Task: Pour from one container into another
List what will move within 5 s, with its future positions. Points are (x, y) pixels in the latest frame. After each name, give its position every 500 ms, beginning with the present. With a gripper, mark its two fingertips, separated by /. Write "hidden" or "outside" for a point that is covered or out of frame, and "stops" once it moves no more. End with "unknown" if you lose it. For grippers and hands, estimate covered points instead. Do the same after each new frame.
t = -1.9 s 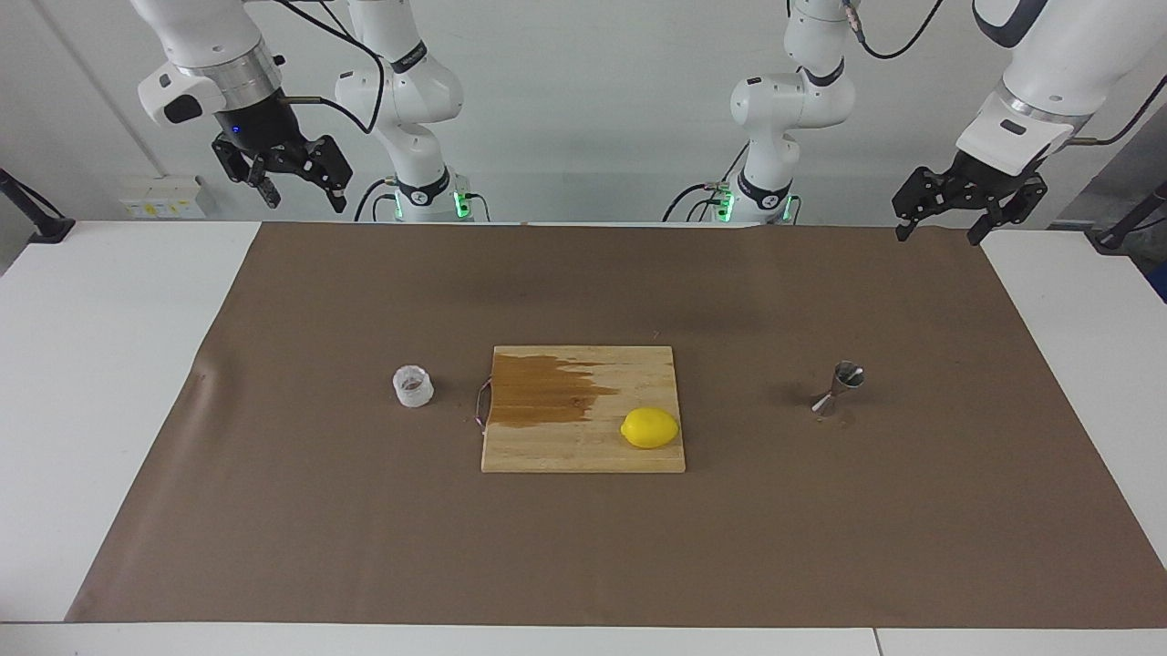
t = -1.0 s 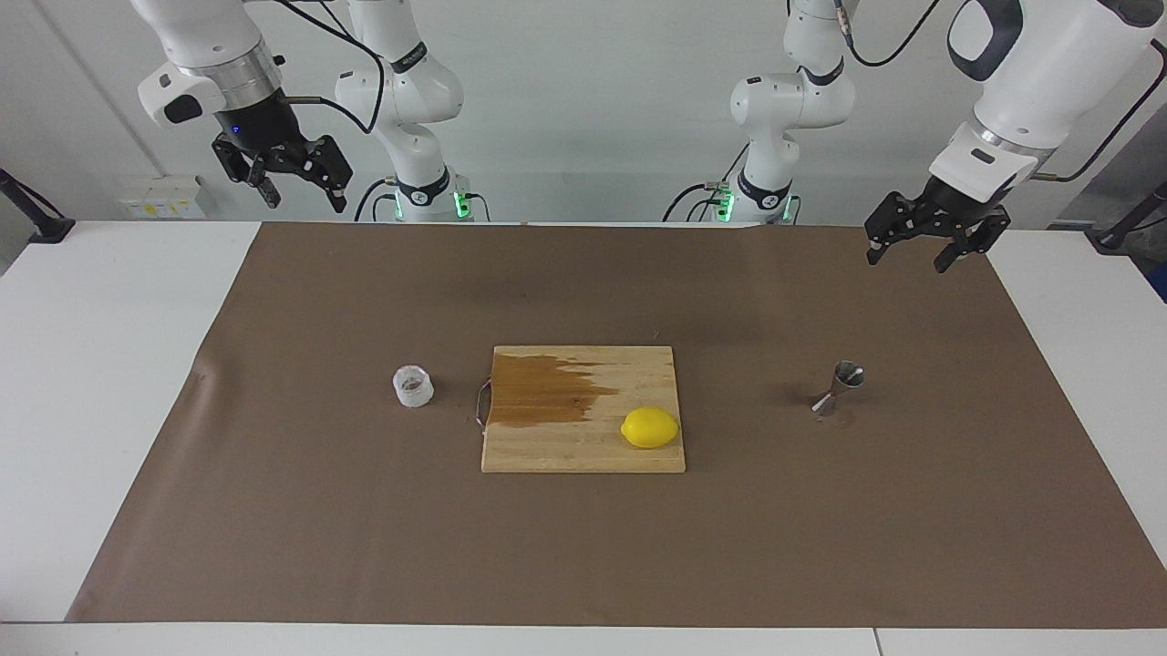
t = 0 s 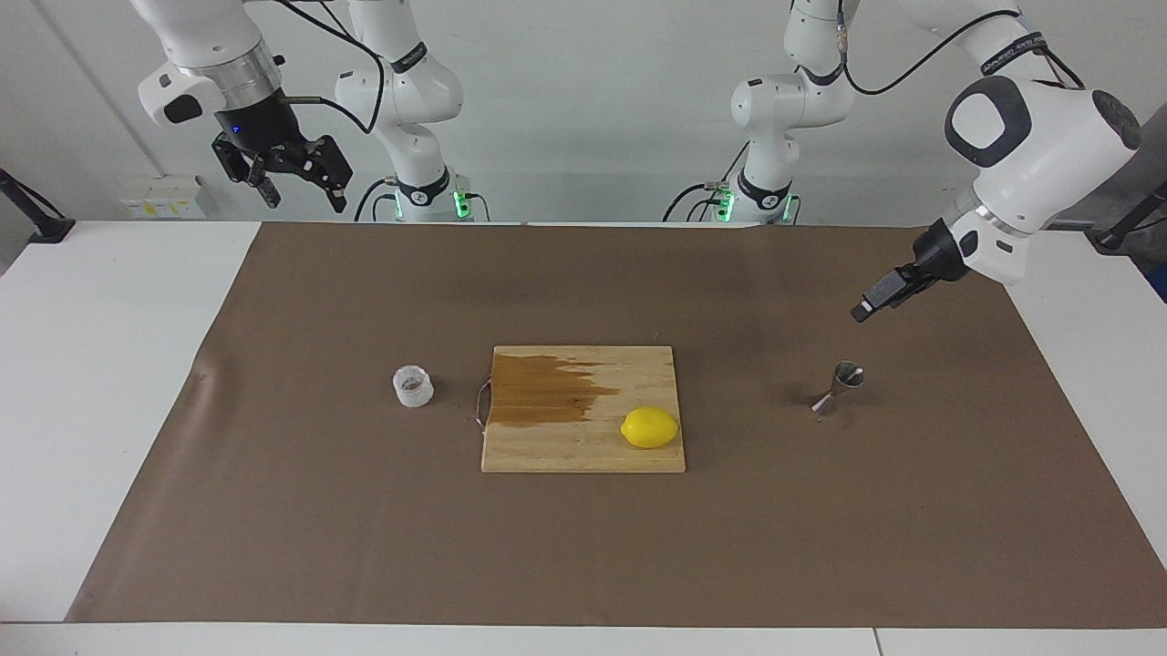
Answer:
robot's left gripper: (861, 317)/(892, 303) (876, 347)/(862, 311) (900, 377)/(854, 342) (895, 386)/(841, 358) (886, 385)/(833, 361) (887, 385)/(832, 362) (876, 388)/(822, 365) (874, 388)/(825, 368) (868, 389)/(830, 373) stops

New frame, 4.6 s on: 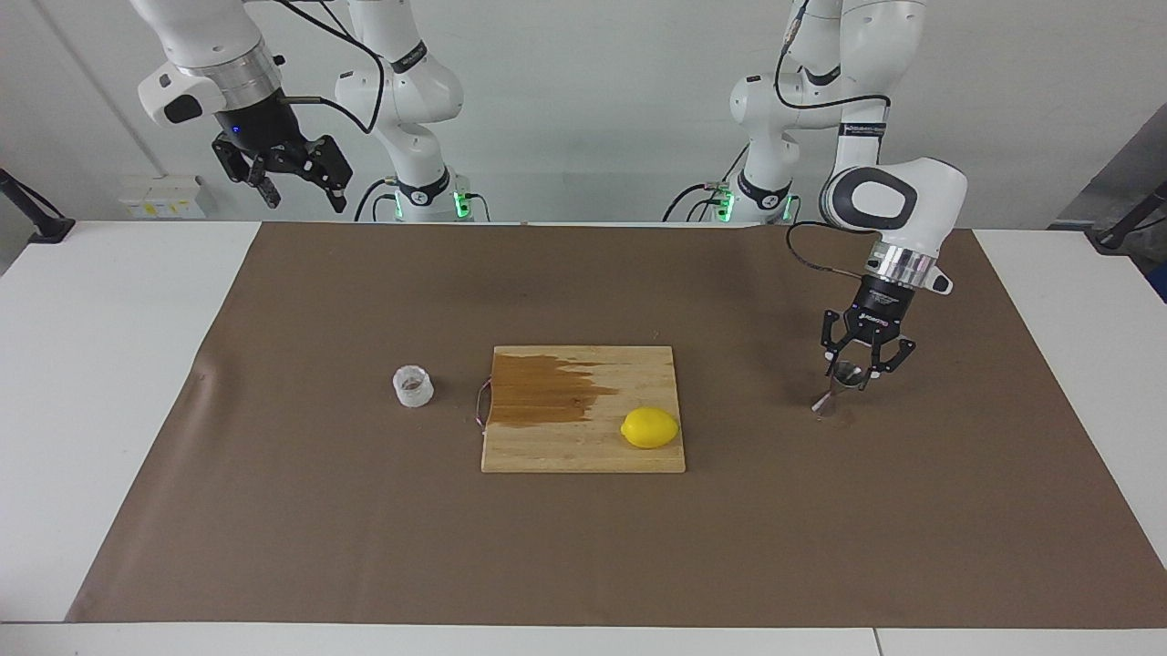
metal jigger: (837, 390) (837, 390) (837, 390) (816, 392) (724, 369) (627, 339) (562, 364) (538, 364) stops
robot's left gripper: (865, 388)/(833, 376) (864, 388)/(834, 376) (864, 389)/(835, 377) (847, 391)/(817, 376) (753, 366)/(725, 348) (645, 332)/(622, 313) (571, 362)/(552, 343) (548, 365)/(531, 347) (541, 362)/(527, 344) (549, 366)/(528, 341) (551, 356)/(523, 324)

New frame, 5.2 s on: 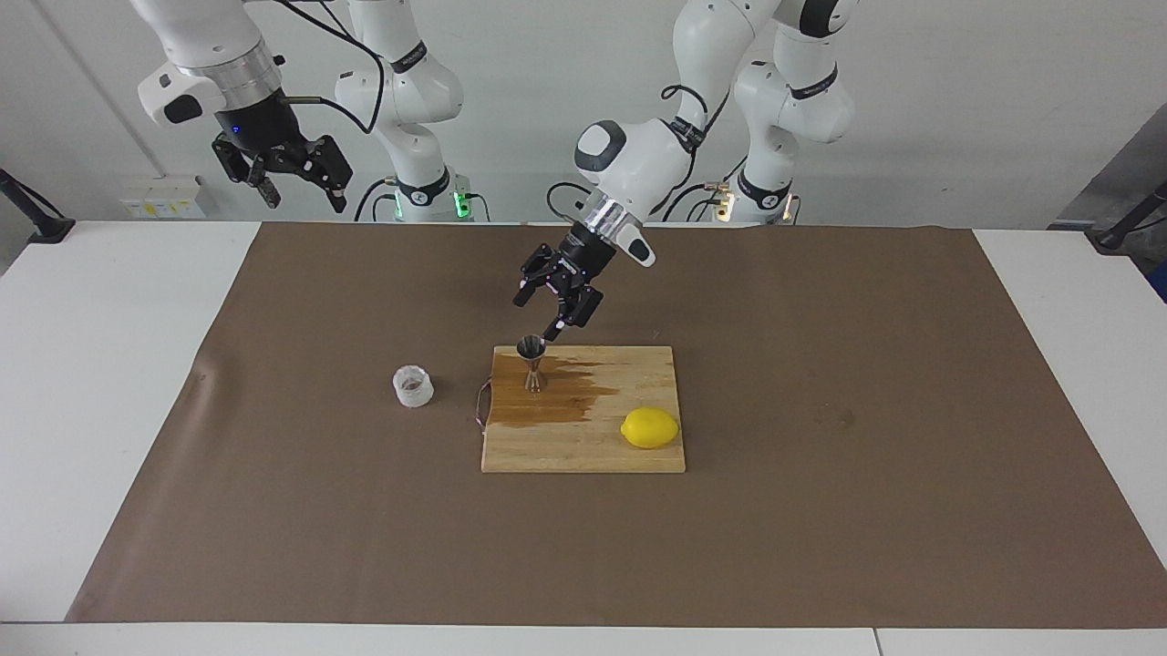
robot's left gripper: (548, 339)/(518, 307) (584, 355)/(561, 314) (644, 369)/(637, 328) (713, 371)/(721, 340) (774, 351)/(798, 330) (815, 329)/(866, 323) (844, 303)/(904, 305) (881, 240)/(946, 244) (892, 243)/(955, 246) stops
robot's right gripper: (278, 203)/(339, 207) (278, 203)/(339, 207) (278, 203)/(339, 207) (278, 203)/(339, 207) (283, 194)/(344, 197) (272, 220)/(334, 197) (297, 287)/(333, 245) (363, 361)/(370, 317) (396, 392)/(399, 350) (418, 403)/(420, 362) (428, 406)/(429, 367)

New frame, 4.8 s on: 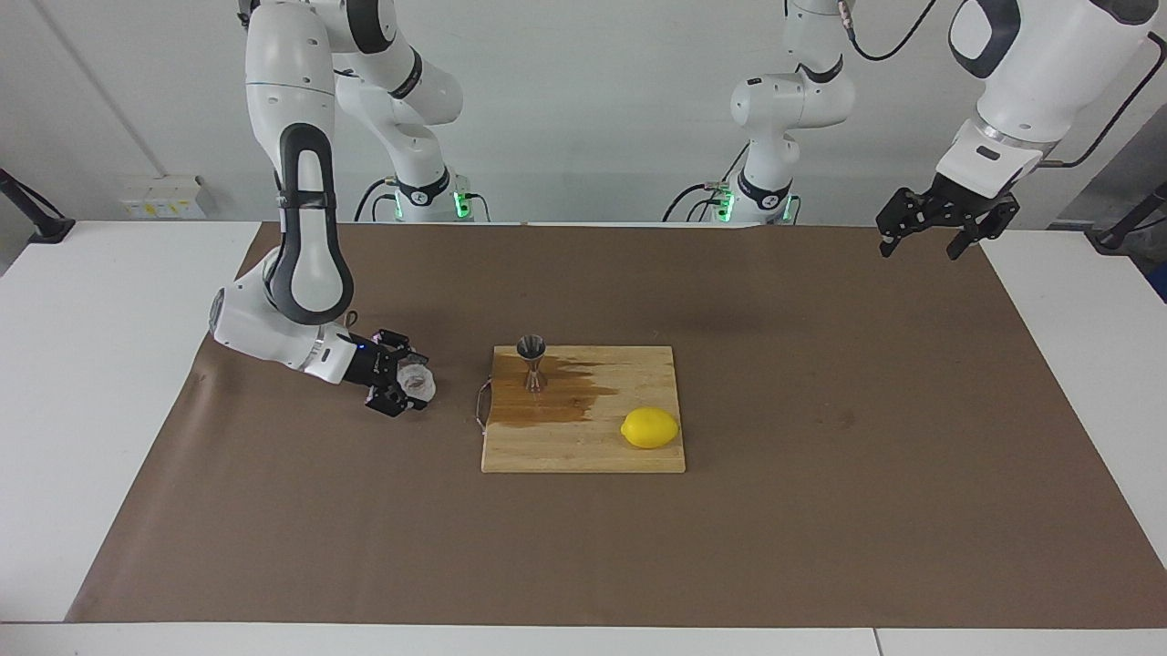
small translucent white cup: (416, 383) (419, 382) (425, 379) (454, 357) (479, 339) (496, 330) (499, 328) (502, 324) (508, 320) stops
robot's right gripper: (424, 405)/(425, 364) (431, 400)/(432, 376) (435, 403)/(442, 378) (462, 377)/(471, 352) (471, 361)/(482, 337) (483, 354)/(495, 332) (481, 352)/(496, 331) (480, 345)/(495, 327) stops

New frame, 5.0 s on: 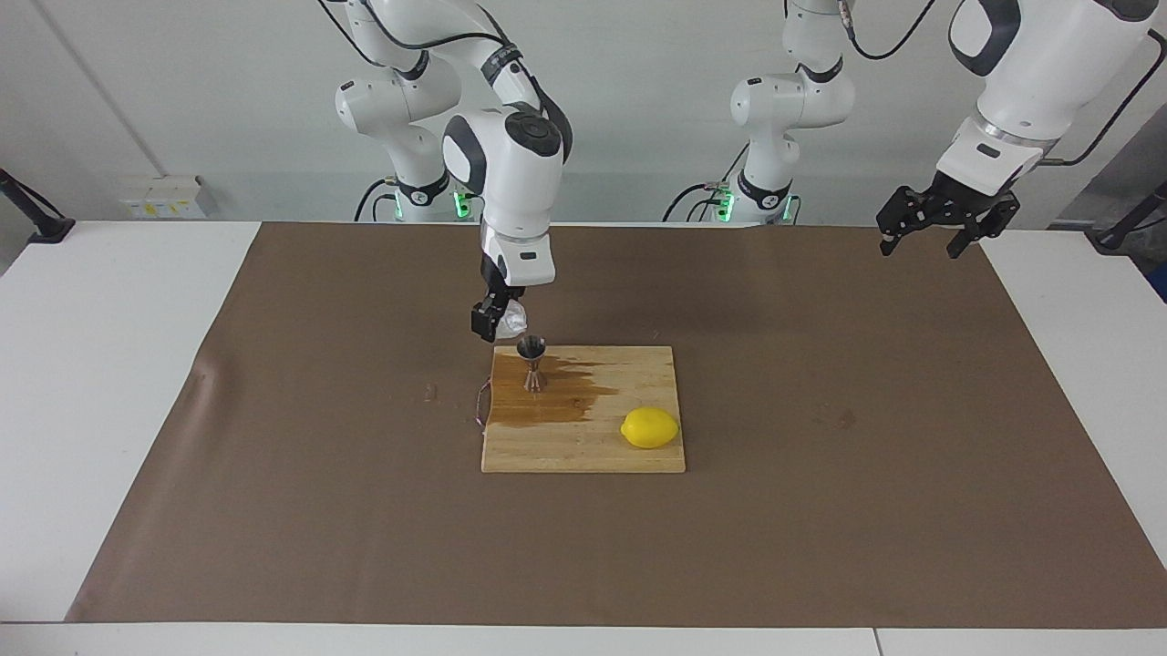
small translucent white cup: (511, 319) (509, 323) (500, 330) (484, 337) (441, 360) (421, 377) (410, 388) stops
robot's right gripper: (488, 340)/(502, 323) (487, 344)/(502, 326) (480, 353)/(494, 334) (476, 364)/(485, 341) (440, 386)/(449, 362) (427, 402)/(434, 379) (417, 412)/(422, 389) (404, 418)/(416, 376) (377, 386)/(400, 341) (359, 375)/(402, 341) (331, 341)/(388, 333)

